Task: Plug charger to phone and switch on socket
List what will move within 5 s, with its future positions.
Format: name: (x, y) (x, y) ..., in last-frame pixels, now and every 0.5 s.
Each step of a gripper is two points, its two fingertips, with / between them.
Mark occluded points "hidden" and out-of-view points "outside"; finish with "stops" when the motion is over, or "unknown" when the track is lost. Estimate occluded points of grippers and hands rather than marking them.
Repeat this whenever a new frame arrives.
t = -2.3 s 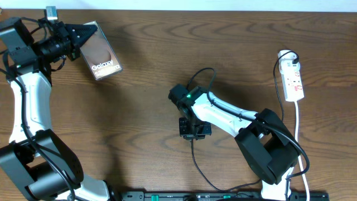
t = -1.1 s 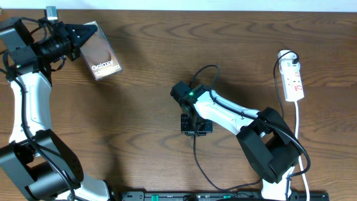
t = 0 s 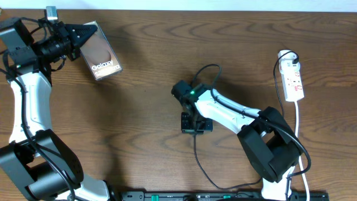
Galaxy smartphone: (99, 51) (99, 51) (99, 52) (102, 53) (105, 53) (108, 54) (112, 44) (115, 35) (119, 35) (123, 35) (127, 36)
black charger cable: (258, 182) (241, 158) (234, 151) (232, 148) (231, 145) (229, 142) (226, 141) (224, 140) (223, 139) stops
robot's left gripper: (96, 28)/(96, 28) (96, 28)/(96, 28) (97, 29)/(97, 29) (100, 31)/(100, 31) (109, 31)/(109, 31) (112, 30)/(112, 29) (115, 16)/(116, 16) (115, 10)/(115, 10) (121, 9)/(121, 8) (125, 10)/(125, 10) (128, 10)/(128, 10)
robot's right gripper: (194, 133)/(194, 133) (150, 118)/(150, 118) (141, 116)/(141, 116) (139, 107)/(139, 107) (142, 100)/(142, 100) (140, 97)/(140, 97) (141, 90)/(141, 90) (144, 83)/(144, 83) (143, 81)/(143, 81) (143, 79)/(143, 79) (143, 78)/(143, 78)

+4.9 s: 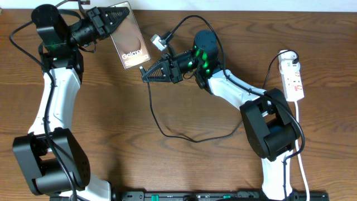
Galaxy smartphone: (127, 36) (127, 36) (130, 37) (132, 37) (132, 37) (132, 35) (132, 34) (133, 34) (135, 37) (134, 46) (112, 69)
robot's left gripper: (128, 10)/(128, 10) (129, 11)/(129, 11) (134, 12)/(134, 12) (134, 12)/(134, 12) (134, 12)/(135, 12) (135, 12)/(135, 12) (134, 8)/(134, 8) (135, 10)/(136, 10) (138, 13)/(138, 13) (140, 18)/(140, 18) (105, 48)/(105, 47)
robot's right gripper: (144, 78)/(144, 78) (143, 78)/(143, 78) (144, 79)/(144, 79) (144, 79)/(144, 79) (145, 79)/(145, 79) (145, 78)/(145, 78) (144, 73)/(144, 73) (144, 74)/(144, 74) (145, 75)/(145, 75) (148, 62)/(147, 58) (157, 50)/(157, 51)

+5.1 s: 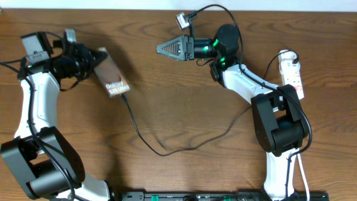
Galaxy smartphone: (109, 73) (113, 92) (115, 101) (116, 106) (119, 107) (120, 108) (125, 107) stops
black charger cable: (218, 137) (220, 149) (222, 152) (225, 155) (227, 159) stops
robot's left gripper: (105, 55)/(106, 55) (111, 86)/(112, 85) (109, 94)/(110, 93) (110, 97)/(111, 96) (110, 99)/(112, 96) (110, 101)/(113, 97) (109, 102)/(115, 95) (105, 102)/(117, 89) (87, 63)/(103, 51) (87, 61)/(104, 50) (88, 64)/(105, 52)
robot's right gripper: (158, 49)/(158, 50) (158, 49)/(158, 50) (158, 49)/(158, 51) (158, 49)/(158, 51) (158, 49)/(158, 51) (158, 49)/(158, 51) (158, 50)/(158, 51) (159, 51)/(158, 52) (158, 56)/(163, 65) (195, 49)/(222, 53) (314, 27)/(336, 44)

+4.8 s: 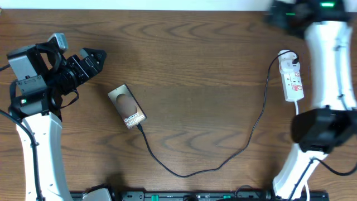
robot's right gripper: (277, 18)/(303, 31) (310, 47)/(330, 56) (289, 67)/(305, 74) (280, 70)/(296, 74) (283, 71)/(301, 74) (282, 67)/(299, 72) (281, 66)/(298, 72) (280, 66)/(297, 72) (280, 67)/(295, 73) (285, 70)/(302, 80) (319, 53)/(346, 69)

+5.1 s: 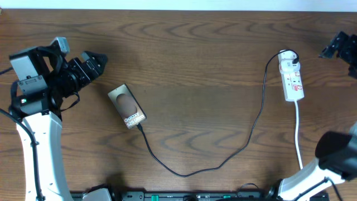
robot's left gripper: (89, 69)/(106, 57) (90, 70)/(107, 58) (90, 70)/(107, 58) (90, 74)/(107, 61) (89, 74)/(118, 67) (78, 100)/(106, 95) (83, 111)/(110, 107) (92, 117)/(118, 114) stops
robot's right gripper: (322, 54)/(350, 72) (330, 53)/outside stops

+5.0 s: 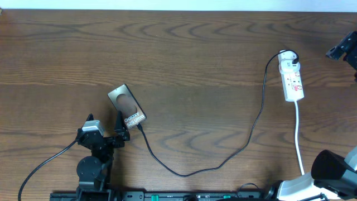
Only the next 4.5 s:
robot's right gripper: (330, 53)/outside (322, 26)/(351, 46) (285, 41)/(313, 53) (282, 78)/(309, 88) (280, 102)/(306, 112) (271, 112)/(301, 117) (268, 112)/(298, 116) stops

